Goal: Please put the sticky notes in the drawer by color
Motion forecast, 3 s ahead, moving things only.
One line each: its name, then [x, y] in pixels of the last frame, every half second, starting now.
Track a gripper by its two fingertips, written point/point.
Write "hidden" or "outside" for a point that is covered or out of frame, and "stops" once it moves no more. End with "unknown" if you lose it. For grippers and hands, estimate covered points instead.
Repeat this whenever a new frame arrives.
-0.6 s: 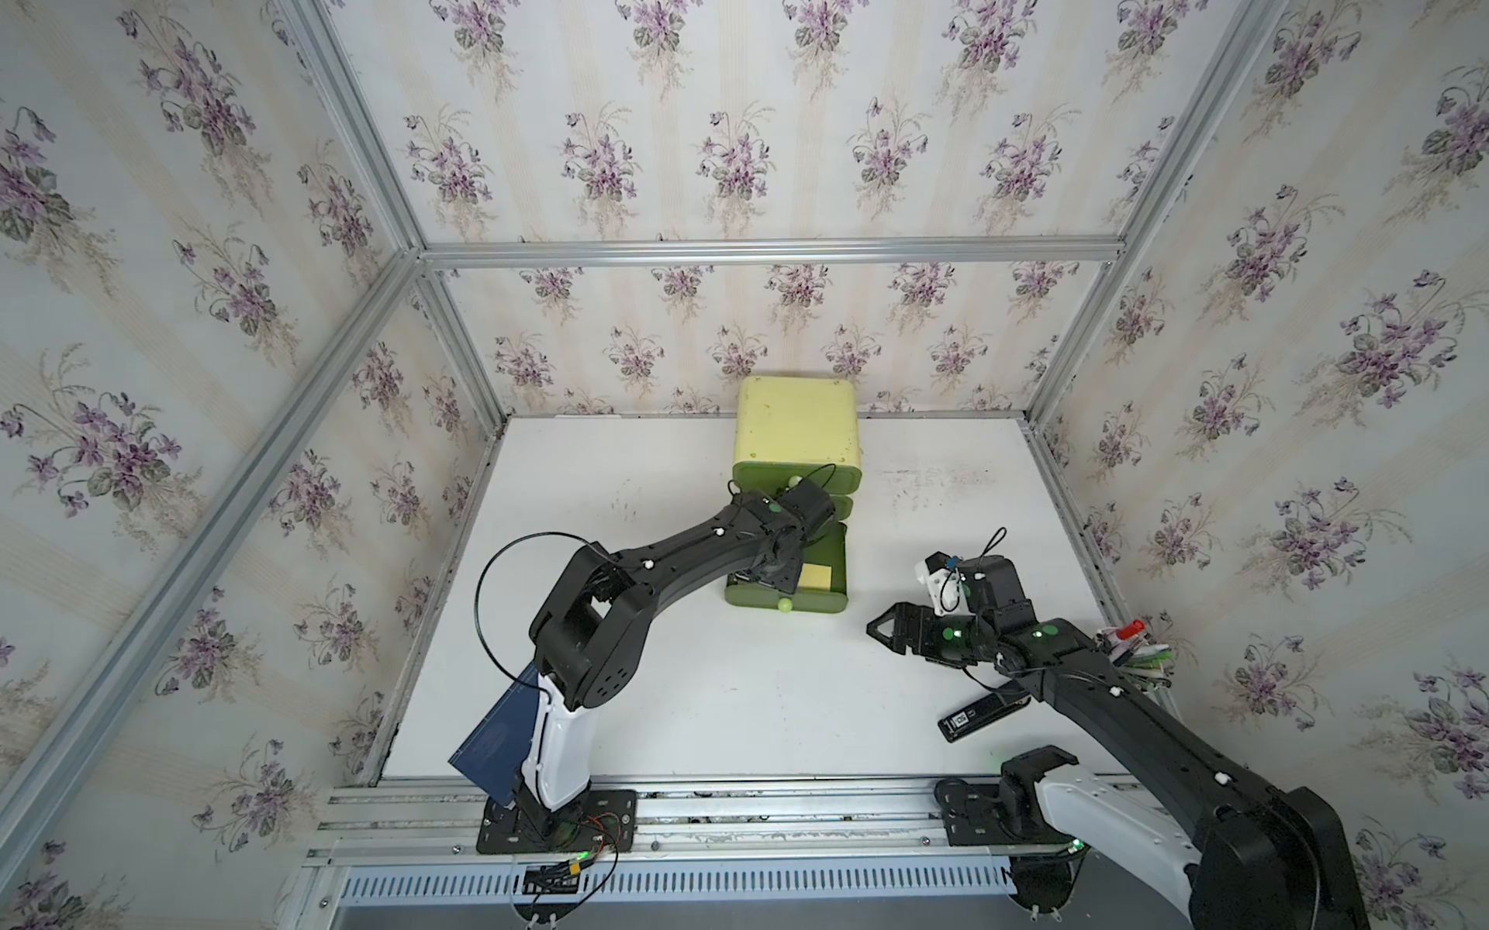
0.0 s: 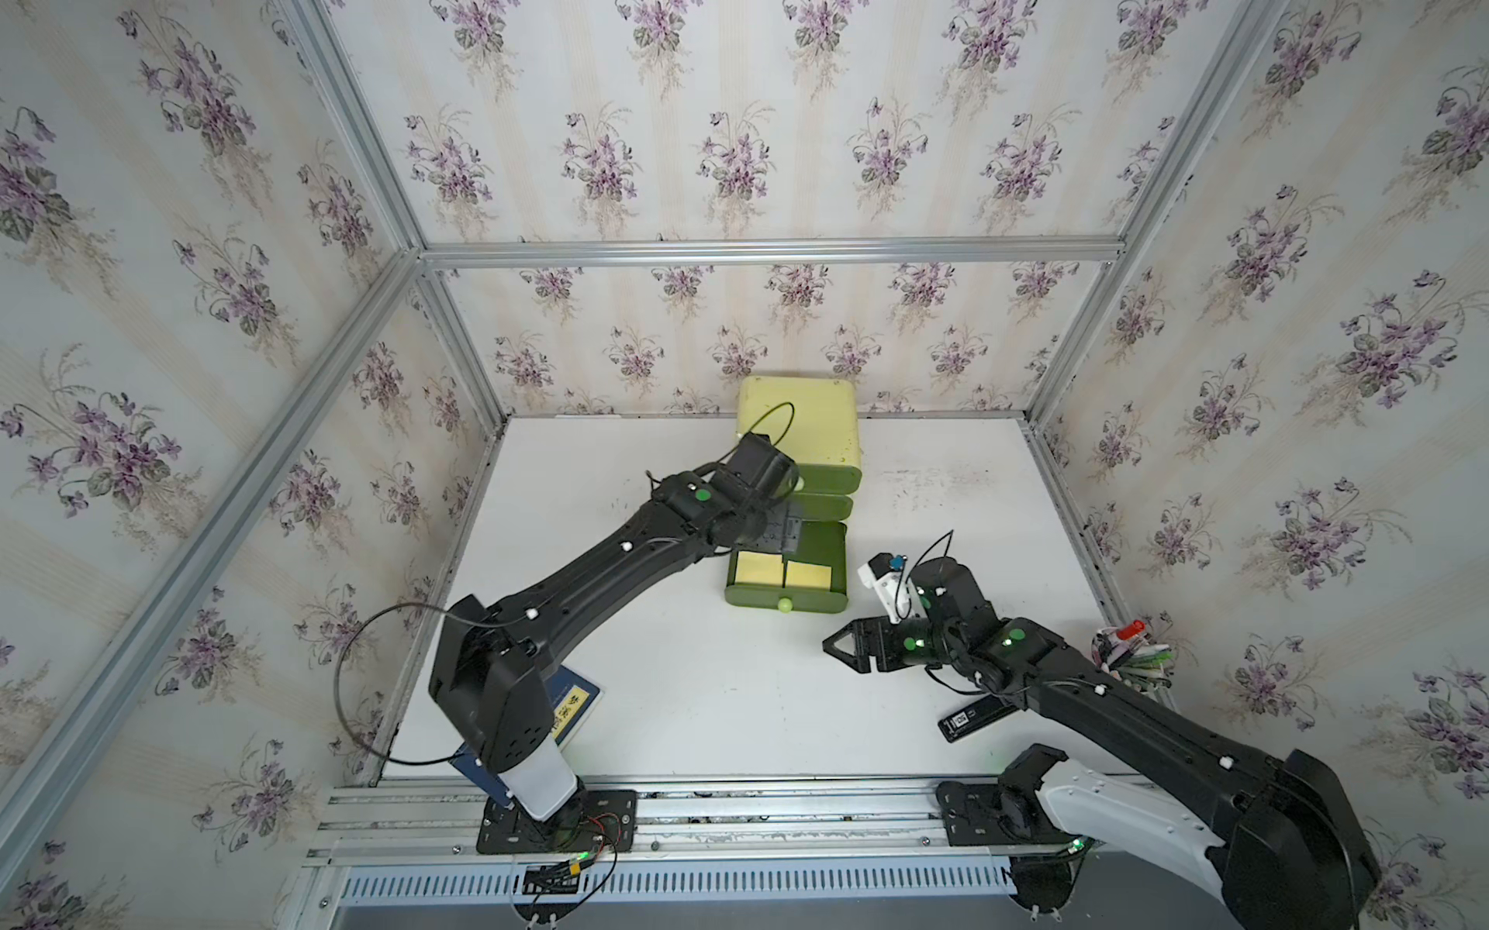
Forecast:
green drawer with round knob: [786, 565] [786, 565] [786, 563] [790, 532] stops
robot's left gripper: [734, 518]/[792, 526] [724, 435]/[781, 434] [738, 454]/[790, 453] [741, 457]/[793, 454] [736, 455]/[789, 452] [627, 498]/[692, 509] [546, 574]/[606, 574]
robot's right gripper: [825, 645]/[857, 640] [773, 648]/[800, 630] [759, 624]/[786, 602] [752, 576]/[783, 550] [748, 553]/[781, 526] [804, 540]/[856, 509] [923, 544]/[978, 540]

